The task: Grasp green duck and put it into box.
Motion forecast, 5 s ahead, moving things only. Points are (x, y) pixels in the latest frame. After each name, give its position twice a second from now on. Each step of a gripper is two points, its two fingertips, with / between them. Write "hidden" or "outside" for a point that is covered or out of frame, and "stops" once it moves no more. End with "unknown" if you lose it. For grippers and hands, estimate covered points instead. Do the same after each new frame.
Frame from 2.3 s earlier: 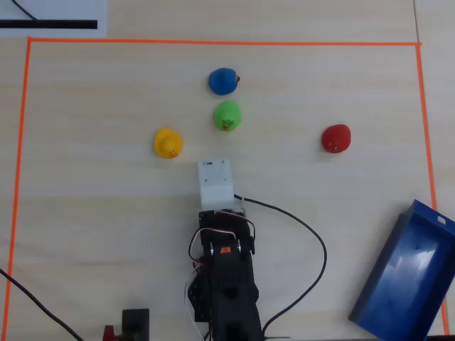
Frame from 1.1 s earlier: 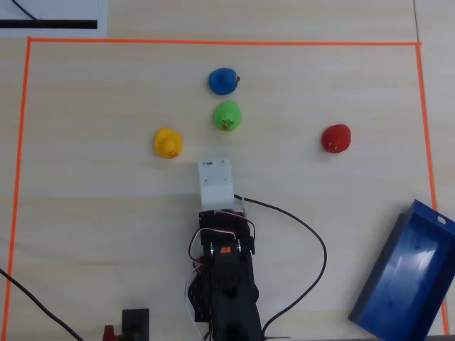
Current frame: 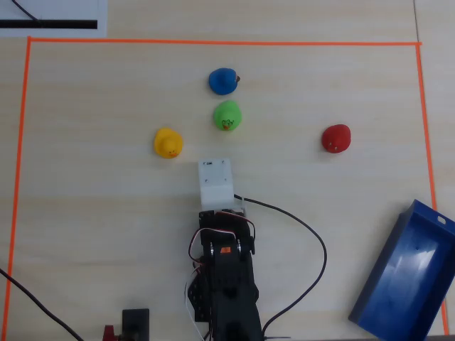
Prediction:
gripper: (221, 213)/(217, 213) (221, 213)/(217, 213) (224, 205)/(223, 205) (244, 151)/(227, 154) (240, 112)/(203, 116) (234, 103)/(196, 107) (245, 104)/(207, 106) (248, 117)/(210, 119) (245, 115)/(208, 117) (242, 112)/(223, 114) (242, 109)/(237, 110)

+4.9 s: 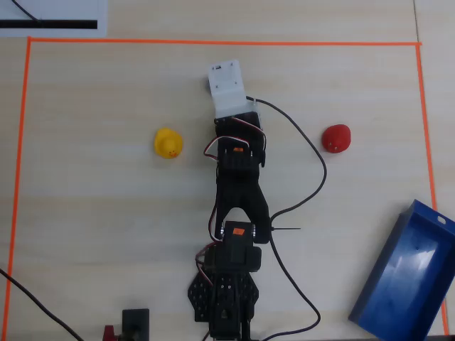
green rubber duck: hidden hidden hidden hidden (442, 279) (429, 289) (409, 297) (389, 305) (381, 308) stops
gripper: (242, 111)/(236, 111) (257, 95)/(253, 95) (373, 126)/(369, 123) outside (447, 295)/(445, 290) (438, 296)/(436, 292) (424, 290)/(422, 285) (419, 288)/(412, 270) (440, 198)/(440, 198) (269, 155)/(269, 155) (217, 171)/(217, 171)

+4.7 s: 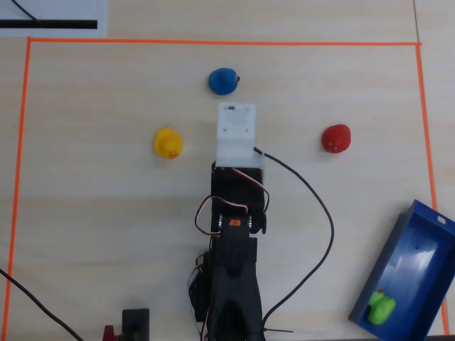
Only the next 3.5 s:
gripper: (238, 150)/(238, 150) (218, 182)/(218, 182) (222, 208)/(222, 208) (223, 212)/(222, 213) stops

